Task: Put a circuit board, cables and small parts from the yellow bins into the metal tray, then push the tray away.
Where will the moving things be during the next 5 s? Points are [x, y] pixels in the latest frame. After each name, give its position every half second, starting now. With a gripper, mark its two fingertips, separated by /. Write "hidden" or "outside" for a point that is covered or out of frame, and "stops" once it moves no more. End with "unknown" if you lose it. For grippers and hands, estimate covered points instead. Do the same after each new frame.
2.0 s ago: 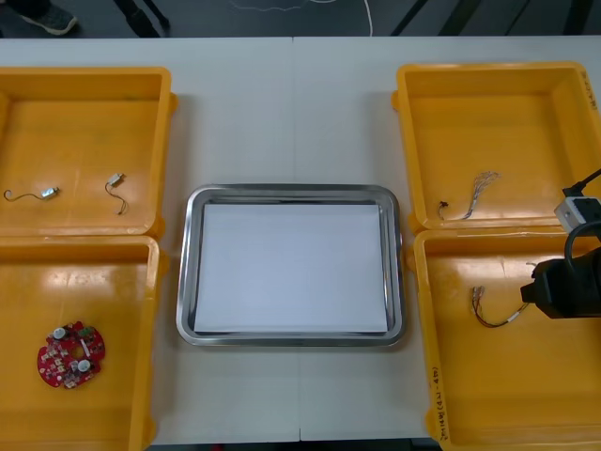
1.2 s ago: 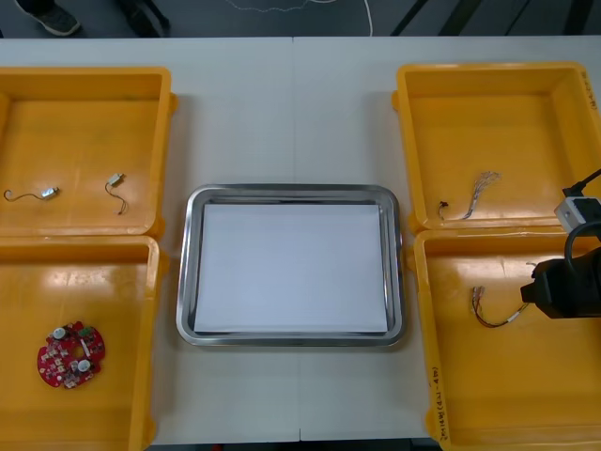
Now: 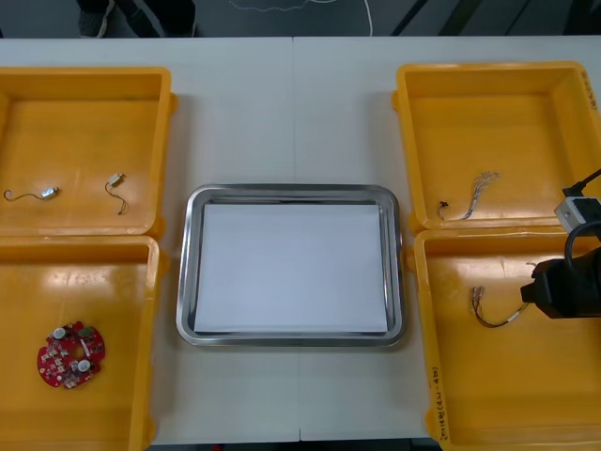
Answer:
robot's left gripper: [0, 267]/outside [0, 267]/outside [0, 267]/outside [0, 267]/outside [0, 267]/outside [0, 267]/outside [3, 287]/outside [16, 309]/outside [44, 319]/[27, 294] [55, 327]/[45, 297] [77, 341]/[68, 312]
robot's right gripper: [518, 297]/[551, 296] [518, 297]/[551, 296] [518, 297]/[551, 296] [518, 297]/[551, 296] [518, 297]/[551, 296] [518, 297]/[551, 296] [518, 297]/[551, 297] [524, 309]/[558, 309] [535, 311]/[570, 324] [525, 295]/[553, 319] [509, 287]/[532, 312]

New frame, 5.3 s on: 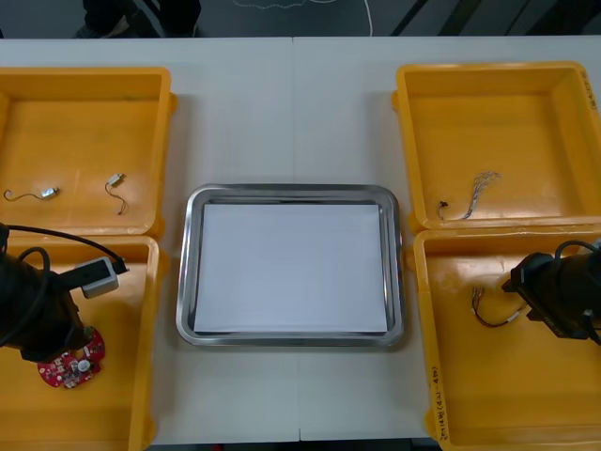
red round circuit board: [71, 355] [71, 355] [71, 355] [71, 355] [71, 355] [71, 356] [70, 359] [56, 360] [17, 350] [30, 326] [65, 297]
multicoloured wire harness: [512, 297] [512, 297] [512, 297] [510, 296] [506, 292] [504, 290] [497, 292] [467, 302] [447, 305] stops
robot's left gripper: [88, 341]/[78, 313] [92, 328]/[81, 301] [91, 329]/[79, 303] [89, 338]/[77, 312] [97, 339]/[85, 314] [95, 342]/[83, 317] [89, 335]/[86, 330] [77, 340]/[75, 335] [26, 323]/[23, 317] [35, 291]/[30, 288] [46, 252]/[40, 249]
robot's right gripper: [499, 290]/[520, 314] [488, 297]/[507, 322] [484, 299]/[503, 324] [483, 299]/[502, 324] [493, 312]/[494, 312] [499, 319]/[499, 320] [506, 309]/[507, 309] [482, 326]/[482, 326] [456, 328]/[456, 329] [450, 328]/[451, 328] [456, 326]/[457, 326]

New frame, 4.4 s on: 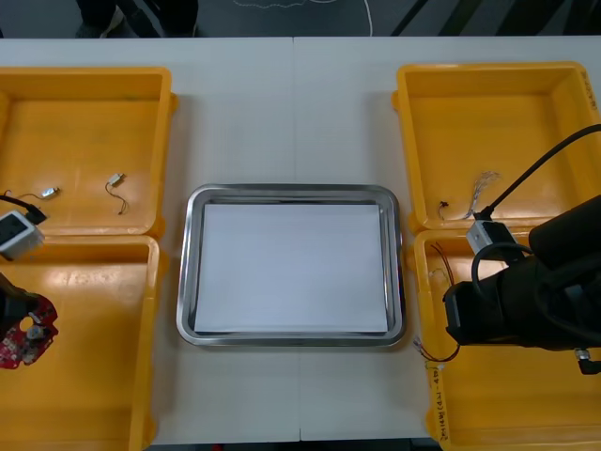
red round circuit board: [23, 332] [58, 303] [93, 274] [130, 260] [170, 267] [210, 275] [226, 285] [229, 293] [232, 296] [235, 300] [236, 300]
robot's left gripper: [35, 303]/[31, 299] [40, 256]/[35, 253] [77, 231]/[71, 230] [141, 238]/[134, 237] [187, 231]/[181, 232] [209, 257]/[203, 257] [220, 272]/[214, 271] [228, 269]/[222, 268] [228, 277]/[222, 276] [234, 282]/[224, 280] [244, 285]/[215, 278]

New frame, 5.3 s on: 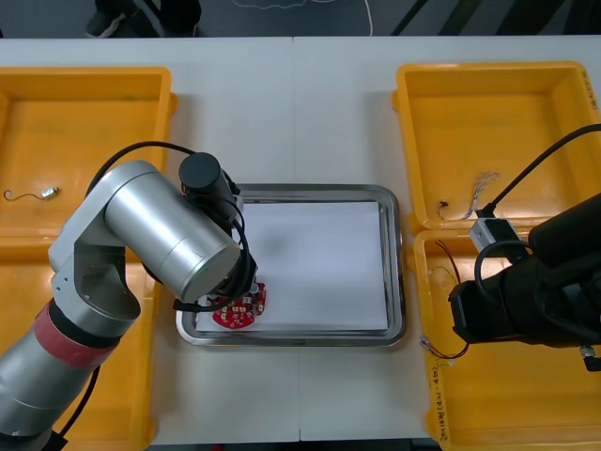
multicoloured wire harness: [447, 302] [446, 302] [434, 306] [400, 313] [370, 304] [340, 295] [323, 291] [325, 295] stops
robot's left gripper: [240, 283]/[210, 276] [239, 231]/[205, 225] [192, 199]/[157, 196] [121, 173]/[86, 177] [78, 161]/[43, 165] [43, 170]/[8, 171] [42, 167]/[11, 163] [46, 158]/[16, 155] [60, 175]/[32, 170] [73, 188]/[47, 184] [76, 190]/[49, 186]
robot's right gripper: [459, 323]/[460, 323] [459, 324]/[459, 324] [447, 327]/[448, 327] [412, 322]/[413, 321] [373, 293]/[373, 292] [350, 274]/[350, 273] [343, 280]/[343, 280] [336, 288]/[336, 288] [337, 304]/[336, 275] [337, 298]/[336, 267] [363, 257]/[366, 226]

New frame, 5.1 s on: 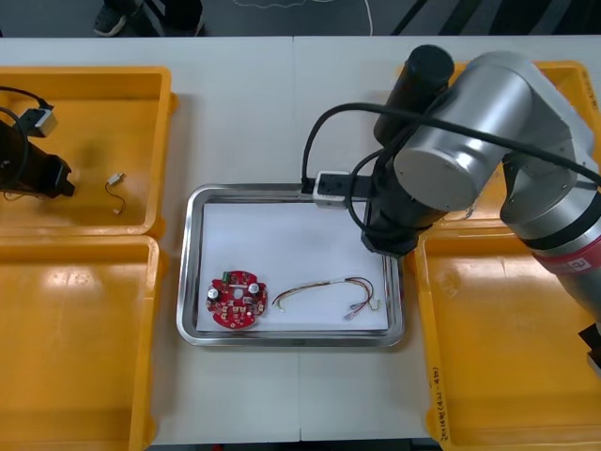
small silver part with wire: [34, 195] [33, 196] [32, 197] [31, 198] [7, 165] [1, 162] [42, 147] [84, 133] [139, 154] [195, 175] [214, 209]
robot's left gripper: [76, 191]/[49, 187] [72, 192]/[46, 189] [59, 193]/[53, 192] [55, 197]/[49, 196] [29, 171]/[23, 170] [20, 168]/[14, 167] [53, 135]/[46, 135] [103, 135]/[95, 136] [168, 161]/[161, 160] [208, 178]/[201, 178] [222, 215]/[215, 215]
robot's right gripper: [369, 245]/[373, 215] [405, 205]/[416, 176] [439, 184]/[453, 157] [468, 178]/[487, 156] [480, 180]/[507, 169] [479, 175]/[509, 176] [480, 181]/[509, 189] [477, 188]/[505, 197] [464, 198]/[490, 208] [460, 198]/[486, 209] [461, 197]/[479, 205]

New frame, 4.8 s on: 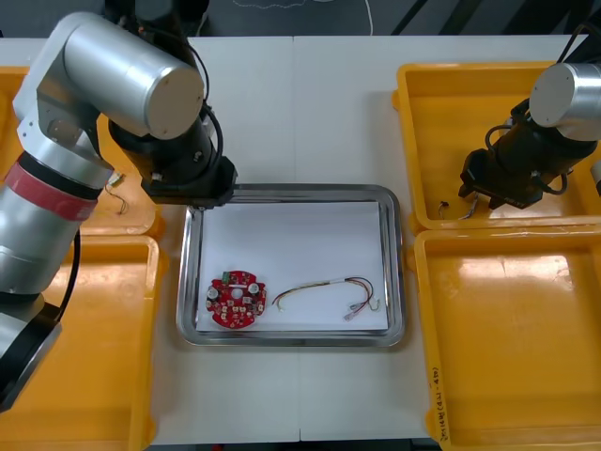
small silver part with wire: [208, 199] [224, 223] [224, 233] [225, 239] stops
grey wire bundle: [471, 196] [471, 196] [471, 196] [471, 196] [471, 196] [471, 196] [471, 196] [467, 195] [467, 193] [466, 188] [454, 184]
robot's left gripper: [213, 207]/[206, 206] [233, 223]/[227, 222] [234, 231]/[228, 231] [235, 236]/[229, 236] [246, 237]/[218, 236] [238, 229]/[207, 226] [227, 176]/[194, 173] [178, 143]/[145, 144] [123, 133]/[89, 137] [108, 140]/[77, 140] [103, 152]/[75, 149]
robot's right gripper: [458, 196]/[484, 206] [470, 201]/[470, 201] [467, 201]/[467, 201] [473, 198]/[491, 204] [471, 189]/[496, 201] [468, 190]/[493, 201] [457, 187]/[482, 199] [468, 189]/[468, 189] [467, 191]/[468, 191] [466, 172]/[467, 172] [451, 168]/[452, 168]

